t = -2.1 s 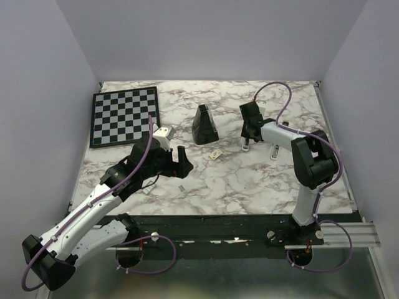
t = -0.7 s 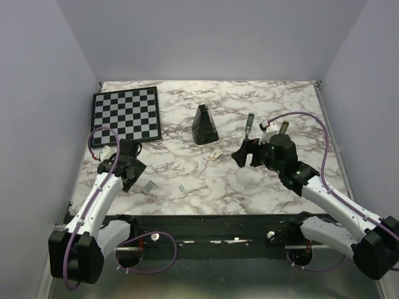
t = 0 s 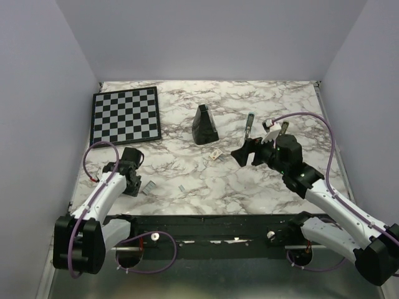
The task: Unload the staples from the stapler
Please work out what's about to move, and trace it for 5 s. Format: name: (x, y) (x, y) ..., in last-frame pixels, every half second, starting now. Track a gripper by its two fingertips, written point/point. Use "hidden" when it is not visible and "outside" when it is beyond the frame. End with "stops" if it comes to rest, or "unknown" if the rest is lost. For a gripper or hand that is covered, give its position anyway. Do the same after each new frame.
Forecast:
small grey staple tray: (148, 188) (150, 187) (156, 186) (163, 189) stops
robot's left gripper: (135, 191)/(135, 191) (140, 191)/(140, 191) (149, 182)/(149, 182) (156, 184)/(156, 184) (148, 189)/(148, 189) (132, 185)/(143, 170) (132, 189)/(137, 184) (137, 189)/(137, 189) (138, 189)/(138, 189) (147, 191)/(147, 191) (152, 193)/(152, 193)
robot's right gripper: (232, 152)/(248, 147) (232, 151)/(248, 146) (230, 152)/(246, 148) (224, 152)/(239, 149) (213, 166)/(227, 161) (208, 165)/(225, 159) (197, 170)/(215, 163) (191, 176)/(208, 168) (180, 184)/(197, 175) (179, 187)/(188, 182) (181, 187)/(188, 183)

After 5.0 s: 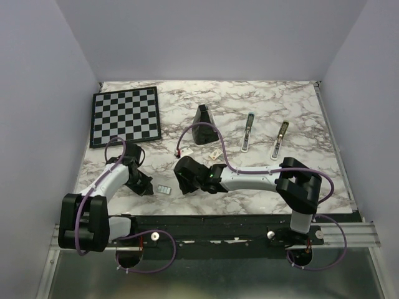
robot's left gripper: (152, 193)/(152, 193) (161, 195)/(161, 195) (152, 180)/(152, 180) (143, 167)/(143, 167) (144, 170)/(144, 170) (144, 171)/(144, 171) (128, 168)/(144, 159) (127, 169)/(144, 158) (125, 173)/(141, 161) (125, 176)/(140, 164) (124, 180)/(138, 168)
robot's right gripper: (181, 187)/(188, 183) (182, 186)/(190, 182) (182, 187)/(183, 186) (166, 196)/(166, 196) (166, 197)/(166, 197) (171, 191)/(171, 191) (176, 188)/(180, 185) (180, 189)/(187, 184) (179, 187)/(182, 185) (180, 187)/(182, 186) (167, 180)/(169, 180)

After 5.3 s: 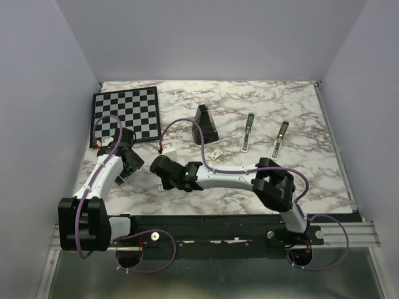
robot's right gripper: (164, 182)/(165, 182) (165, 184)/(166, 184) (166, 184)/(168, 184) (165, 183)/(167, 183) (165, 184)/(168, 183) (166, 184)/(168, 184) (167, 182)/(170, 182) (168, 181)/(171, 180) (171, 182)/(172, 182) (170, 182)/(174, 181) (160, 191)/(173, 181)

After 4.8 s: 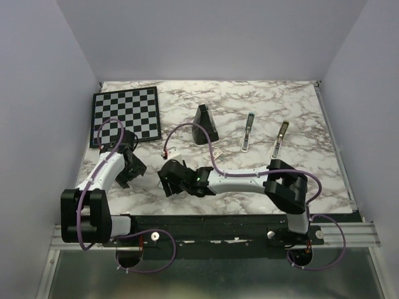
small grey staple tray: (164, 186) hidden hidden hidden hidden hidden (197, 185) stops
robot's left gripper: (129, 186)/(141, 175) (119, 186)/(130, 174) (119, 186)/(130, 174) (119, 186)/(130, 174) (119, 186)/(130, 174) (120, 184)/(131, 172) (151, 169)/(160, 163) (177, 173)/(181, 171) (182, 175)/(186, 173) (185, 179)/(188, 177) (187, 184)/(191, 183)
robot's right gripper: (165, 188)/(177, 182) (157, 189)/(167, 177) (160, 190)/(167, 180) (162, 187)/(166, 181) (184, 185)/(190, 181) (195, 186)/(204, 181) (218, 169)/(228, 167) (226, 171)/(236, 169) (226, 168)/(236, 167) (225, 166)/(235, 165) (219, 159)/(230, 157)

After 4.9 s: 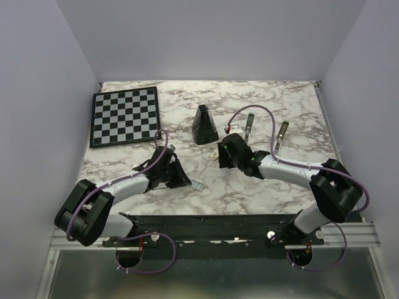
robot's left gripper: (187, 183)/(191, 182) (186, 183)/(191, 181) (183, 177)/(188, 176) (184, 184)/(189, 182) (188, 187)/(193, 185) (192, 192)/(197, 189) (189, 176)/(195, 175) (184, 179)/(188, 178) (184, 184)/(188, 183) (191, 188)/(195, 187) (183, 173)/(188, 171)
robot's right gripper: (220, 159)/(231, 158) (219, 158)/(229, 156) (220, 160)/(228, 158) (220, 159)/(226, 158) (221, 159)/(224, 158) (219, 159)/(223, 157) (220, 158)/(222, 157) (223, 161)/(224, 160) (226, 163)/(227, 163) (228, 166)/(229, 165) (210, 175)/(211, 175)

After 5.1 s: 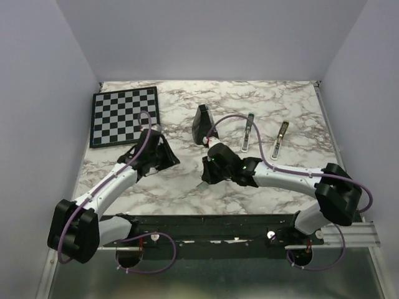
robot's left gripper: (174, 164)/(179, 162) (154, 163)/(170, 158) stops
robot's right gripper: (204, 178)/(205, 177) (201, 183)/(202, 183) (202, 187)/(203, 186) (202, 187)/(204, 186) (202, 187)/(204, 185) (198, 179)/(206, 175) (213, 153)/(227, 150) (210, 149)/(225, 148) (209, 152)/(224, 153) (206, 151)/(218, 153) (201, 157)/(210, 157)

